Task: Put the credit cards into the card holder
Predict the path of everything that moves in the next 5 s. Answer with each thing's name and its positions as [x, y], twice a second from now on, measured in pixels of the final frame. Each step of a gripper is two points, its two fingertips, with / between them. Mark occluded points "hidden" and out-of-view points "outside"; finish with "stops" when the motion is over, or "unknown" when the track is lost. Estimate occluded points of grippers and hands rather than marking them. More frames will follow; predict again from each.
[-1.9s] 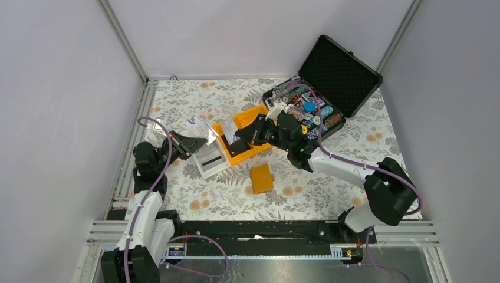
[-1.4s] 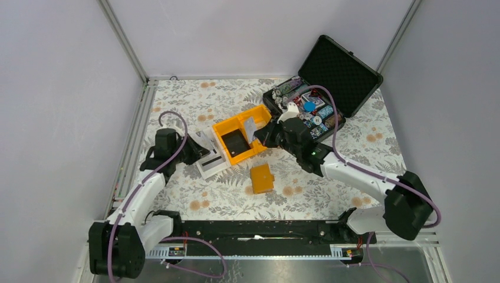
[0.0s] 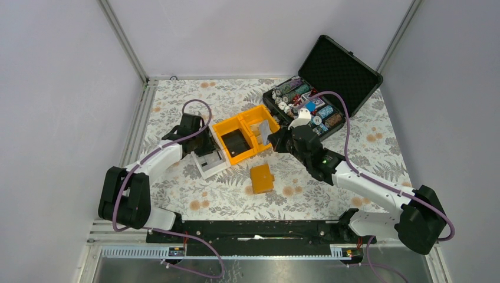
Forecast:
silver credit card: [264, 131] [272, 146] [282, 163] [292, 163] [297, 162] [297, 163] [295, 165] [291, 167] stops
robot's left gripper: [213, 151]/[219, 148] [212, 141]/[226, 137] [240, 168]/[258, 169] [254, 177]/[277, 180] [246, 181]/[269, 185] [246, 177]/[263, 180] [244, 174]/[250, 175] [240, 173]/[263, 178] [238, 175]/[259, 180] [236, 173]/[250, 177] [233, 169]/[242, 172]
robot's right gripper: [269, 136]/[269, 136] [273, 138]/[273, 138] [287, 168]/[287, 168] [300, 166]/[300, 166] [303, 166]/[303, 166] [303, 167]/[303, 167] [300, 168]/[300, 168] [295, 170]/[295, 170] stops

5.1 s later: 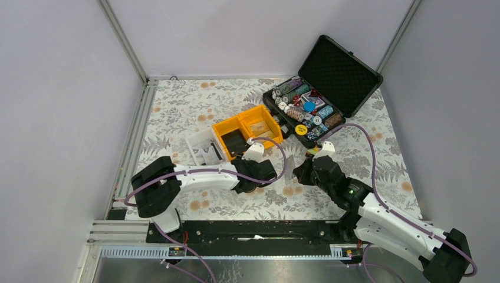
orange card holder: hidden hidden [254, 175] [249, 178] [244, 181] [244, 181] [244, 181] [244, 182] [248, 185] [252, 186] [255, 186]
silver credit card: [290, 167] [283, 166] [277, 165] [271, 165] [265, 164] [275, 161] [281, 160] [278, 164] [266, 171] [259, 175] [257, 178]
robot's left gripper: [234, 169]/[241, 171] [237, 169]/[237, 169] [244, 174]/[245, 174] [252, 180]/[253, 180] [239, 176]/[258, 172] [228, 182]/[251, 181] [228, 186]/[251, 184] [233, 186]/[249, 185] [243, 191]/[255, 190] [248, 192]/[257, 191] [248, 192]/[258, 191]
robot's right gripper: [294, 170]/[294, 170] [293, 168]/[293, 168] [284, 168]/[284, 168] [270, 174]/[270, 174] [270, 168]/[270, 168] [286, 161]/[286, 161] [287, 163]/[287, 163] [282, 168]/[282, 168] [268, 178]/[268, 178] [264, 180]/[264, 180] [261, 182]/[261, 182]

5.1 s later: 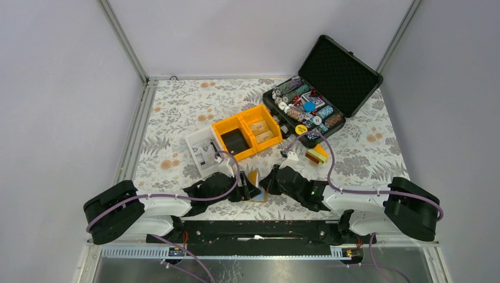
orange card holder: [255, 186] [251, 186] [246, 186] [246, 188] stops
silver credit card: [255, 178] [252, 174] [249, 174] [249, 174] [252, 178] [254, 182] [255, 182] [259, 178] [252, 175] [246, 174] [241, 174]
robot's left gripper: [248, 192]/[260, 191] [239, 190]/[256, 192] [234, 192]/[244, 193] [238, 196]/[242, 196] [240, 194]/[250, 193] [229, 192]/[241, 190] [224, 192]/[230, 190] [217, 193]/[232, 189] [211, 188]/[232, 184] [224, 175]/[240, 173] [234, 182]/[242, 179]
robot's right gripper: [260, 182]/[260, 182] [256, 177]/[256, 177] [254, 177]/[254, 177] [256, 179]/[256, 179] [262, 186]/[262, 186] [261, 187]/[261, 187] [260, 187]/[260, 187] [265, 182]/[265, 182] [258, 178]/[258, 178] [249, 182]/[249, 182] [244, 179]/[244, 179]

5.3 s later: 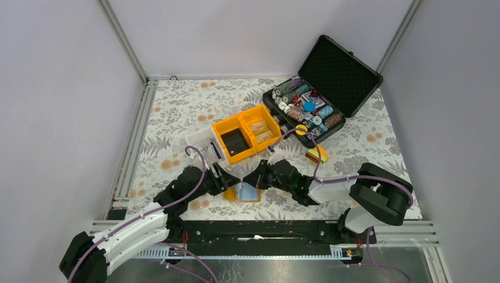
silver credit card: [238, 174] [239, 175] [238, 175] [240, 173] [242, 176] [240, 178] [237, 182] [235, 186] [233, 188] stops
robot's left gripper: [232, 183]/[240, 179] [237, 180]/[243, 177] [234, 188]/[241, 185] [233, 187]/[239, 184] [237, 181]/[241, 178] [238, 179]/[239, 179] [234, 188]/[234, 187] stops
robot's right gripper: [244, 178]/[244, 178] [242, 181]/[242, 181] [241, 180]/[241, 180] [246, 176]/[246, 176] [247, 180]/[247, 180] [246, 182]/[246, 182] [249, 186]/[257, 186] [254, 183]/[266, 181] [255, 181]/[265, 179] [262, 178]/[262, 178] [262, 178]/[262, 177]

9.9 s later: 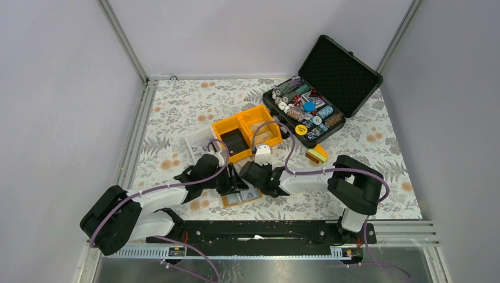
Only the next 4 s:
robot's left gripper: [241, 190]/[248, 187] [236, 187]/[249, 183] [216, 166]/[234, 162] [202, 145]/[220, 139] [201, 146]/[215, 138] [197, 147]/[210, 139] [199, 151]/[212, 145] stops
robot's right gripper: [259, 176]/[260, 176] [259, 177]/[260, 176] [260, 180]/[277, 176] [270, 169]/[286, 166] [271, 167]/[287, 164] [274, 169]/[289, 167] stops

